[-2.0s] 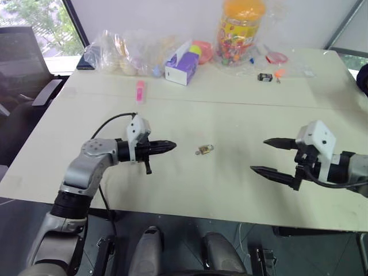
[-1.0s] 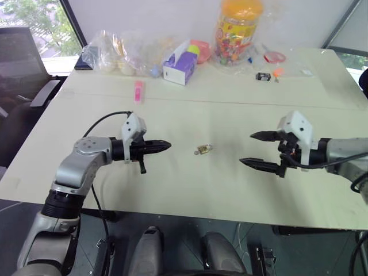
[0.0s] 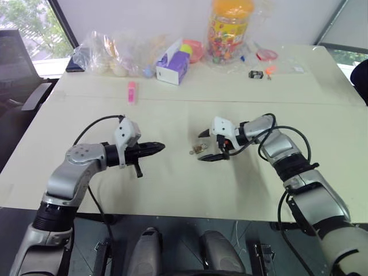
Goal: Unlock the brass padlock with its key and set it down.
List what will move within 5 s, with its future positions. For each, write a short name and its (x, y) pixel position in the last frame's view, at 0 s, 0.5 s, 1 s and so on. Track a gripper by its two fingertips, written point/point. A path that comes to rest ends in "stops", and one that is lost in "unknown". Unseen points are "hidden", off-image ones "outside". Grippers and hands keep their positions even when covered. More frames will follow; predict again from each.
brass padlock: (200, 148) (198, 150) (205, 128) (208, 124) (205, 124) (204, 124) (208, 122) (210, 126) (206, 133) stops
small silver key: (193, 152) (190, 151) (194, 128) (196, 125) (193, 125) (193, 124) (197, 122) hidden (194, 133) stops
left gripper: (165, 145)/(165, 147) (164, 144)/(164, 146) (171, 128)/(171, 129) (182, 112)/(187, 126) (190, 114)/(194, 128) (194, 123)/(195, 125) (199, 121)/(200, 123) (201, 125)/(201, 127) (195, 129)/(197, 134) (197, 124)/(200, 135) (201, 126)/(205, 135)
right gripper: (198, 137)/(197, 159) (194, 147)/(195, 154) (201, 122)/(201, 133) (204, 118)/(204, 130) (201, 118)/(201, 130) (200, 117)/(201, 129) (203, 116)/(204, 127) (205, 120)/(205, 132) (201, 127)/(202, 139) stops

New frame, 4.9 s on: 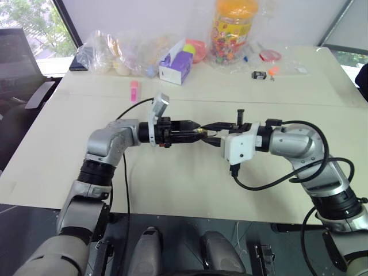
brass padlock: (206, 133) (206, 133) (203, 135) (200, 136) (200, 137) (201, 137) (200, 137) (200, 137) (200, 138) (200, 137) (212, 118)
left gripper: (201, 125)/(205, 135) (201, 127)/(205, 134) (200, 130)/(203, 135) (198, 132)/(201, 137) (198, 133)/(201, 138) (199, 133)/(202, 139) (198, 133)/(201, 139) (198, 133)/(201, 139) (199, 133)/(202, 139) (199, 132)/(202, 138) (212, 114)/(214, 117)
right gripper: (201, 128)/(202, 139) (201, 127)/(202, 138) (209, 118)/(206, 142) (212, 118)/(210, 128) (210, 130)/(210, 132) (212, 134)/(212, 136) (211, 130)/(210, 132) (207, 132)/(206, 134) (209, 136)/(208, 138) (217, 147)/(217, 149) (235, 148)/(235, 150)

